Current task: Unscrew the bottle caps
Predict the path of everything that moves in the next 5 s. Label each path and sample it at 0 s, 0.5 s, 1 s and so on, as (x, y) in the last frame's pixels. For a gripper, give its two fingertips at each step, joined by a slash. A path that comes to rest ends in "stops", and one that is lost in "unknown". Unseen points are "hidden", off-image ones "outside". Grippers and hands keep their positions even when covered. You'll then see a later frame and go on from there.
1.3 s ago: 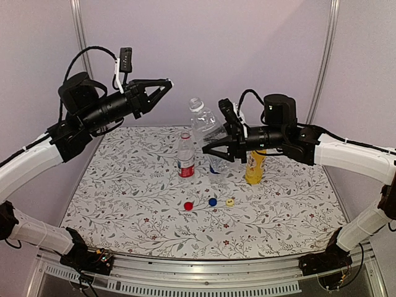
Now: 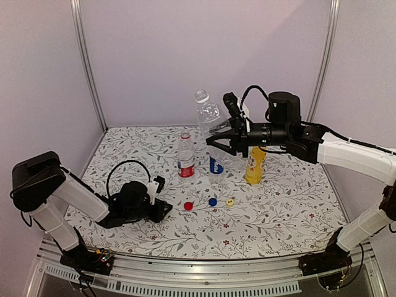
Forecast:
clear unlabeled plastic bottle: (215, 128) (213, 132) (212, 137) (210, 141) (207, 143) (205, 144) (194, 144) (164, 147) (148, 158) (149, 161) (149, 161)
robot's left gripper: (166, 204)/(172, 207) (163, 197)/(177, 204) (162, 146)/(177, 154) (180, 111)/(193, 120) (193, 116)/(200, 123) (194, 117)/(197, 121) (184, 115)/(188, 119) (148, 120)/(155, 122) (141, 136)/(148, 138) (143, 144)/(150, 146) (134, 143)/(154, 148)
robot's right gripper: (208, 140)/(210, 132) (209, 142)/(211, 134) (209, 147)/(212, 139) (204, 158)/(205, 150) (201, 159)/(202, 151) (200, 162)/(202, 152) (200, 167)/(203, 146) (203, 161)/(209, 139) (205, 165)/(212, 143) stops

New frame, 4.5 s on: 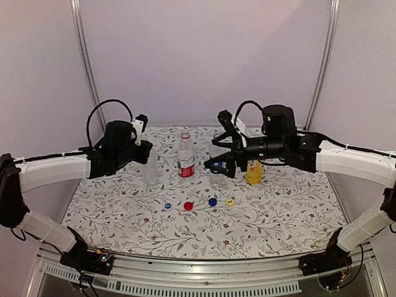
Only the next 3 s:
robot's left gripper: (143, 144)/(150, 146) (134, 143)/(154, 148) (128, 129)/(151, 133) (113, 103)/(136, 104) (102, 101)/(124, 103) (98, 108)/(121, 110) (98, 106)/(120, 109)
robot's right gripper: (205, 164)/(213, 143) (206, 164)/(215, 143) (221, 143)/(236, 130) (269, 100)/(292, 101) (289, 95)/(313, 96) (298, 98)/(322, 99) (298, 98)/(322, 98)

